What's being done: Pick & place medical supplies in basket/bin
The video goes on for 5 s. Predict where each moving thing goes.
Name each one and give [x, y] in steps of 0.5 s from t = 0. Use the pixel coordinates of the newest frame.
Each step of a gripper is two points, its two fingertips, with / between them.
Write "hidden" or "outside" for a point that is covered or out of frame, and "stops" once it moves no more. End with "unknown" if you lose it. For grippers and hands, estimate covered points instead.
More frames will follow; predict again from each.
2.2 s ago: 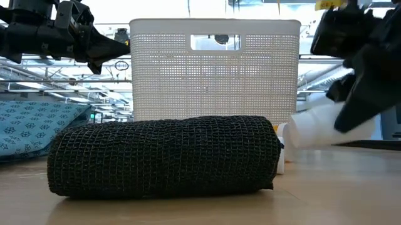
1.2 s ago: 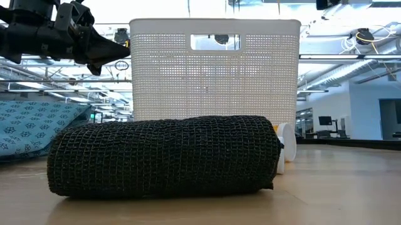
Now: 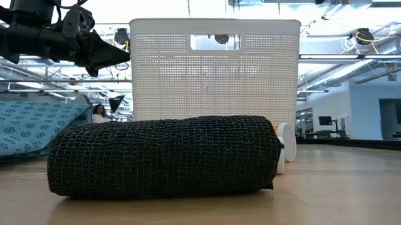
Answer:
robot's left gripper: [130, 57]/[130, 55] [130, 58]/[130, 56] [130, 60]/[129, 59] [130, 60]/[129, 59] [130, 61]/[129, 60] [129, 62]/[129, 61] [129, 63]/[129, 62] [129, 66]/[128, 65] [129, 66]/[128, 65] [127, 71]/[127, 70] [126, 35]/[125, 34]
robot's right gripper: outside [232, 27]/[230, 30] [199, 69]/[198, 69] [195, 99]/[191, 98] [198, 122]/[194, 121] [199, 117]/[194, 117] [204, 53]/[201, 56] outside [296, 24]/[296, 24] [309, 28]/[309, 28] [309, 28]/[309, 28]

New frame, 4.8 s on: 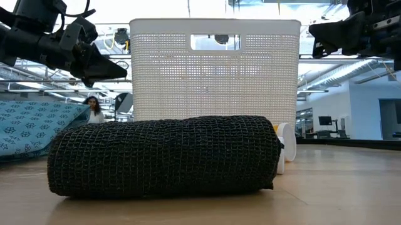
white and orange tube: [247, 156] [247, 156] [247, 156] [247, 156] [247, 156] [247, 156] hidden hidden hidden hidden [193, 13]
robot's left gripper: [127, 72]/[127, 71] [142, 4]/[141, 4] outside [222, 39]/[219, 36] [213, 104]/[196, 104] [203, 154]/[179, 165] [197, 131]/[186, 130] outside outside [126, 22]/[126, 18] outside

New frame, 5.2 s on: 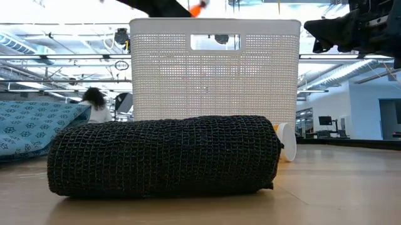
robot's left gripper: [188, 21]/[191, 18] [218, 91]/[221, 88] [206, 117]/[210, 117] [221, 82]/[223, 82] [224, 118]/[226, 118] [222, 128]/[225, 130] [229, 105]/[231, 111] [193, 9]/[192, 7] [150, 30]/[150, 29] [130, 61]/[130, 61] [130, 55]/[130, 55]

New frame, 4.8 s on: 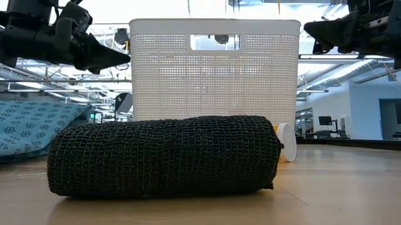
robot's right gripper: [305, 26]/[305, 26] outside outside outside [339, 11]/[307, 28] [308, 103]/[303, 115] [285, 109]/[293, 125] [268, 138]/[282, 149] [270, 152]/[283, 159] [273, 107]/[273, 117] [276, 85]/[273, 99]

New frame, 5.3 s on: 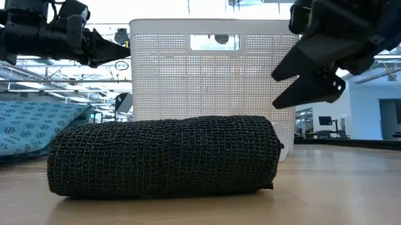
orange pill bottle with white cap: [259, 142] [259, 142] [256, 142] [253, 132] [249, 120] hidden hidden hidden [364, 138] [353, 142] [348, 144]
robot's left gripper: [131, 52]/[131, 51] [131, 52]/[131, 51] [131, 52]/[131, 52] [131, 54]/[131, 53] [131, 54]/[131, 53] [131, 54]/[131, 53] [131, 54]/[131, 53] [131, 55]/[131, 54] [131, 59]/[131, 58] stops
robot's right gripper: [271, 81]/[273, 106] [259, 120]/[272, 138] [258, 147]/[273, 158] [263, 153]/[272, 157] [258, 143]/[262, 149] [265, 17]/[256, 38] outside outside outside outside [329, 20]/[329, 20]

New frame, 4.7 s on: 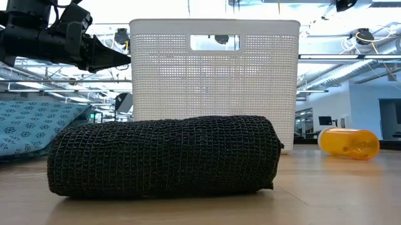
white mesh basket: [214, 86] [214, 86] [214, 86] [214, 86] [214, 86] [208, 86] [204, 86] stops
robot's right gripper: outside [323, 42]/[323, 42] [346, 28]/[346, 28] [337, 33]/[338, 36] [317, 65]/[339, 81] [341, 78]/[379, 92] [339, 98]/[377, 104] [335, 112]/[373, 116] [338, 108]/[371, 113] [341, 113]/[373, 117] [333, 130]/[366, 133]

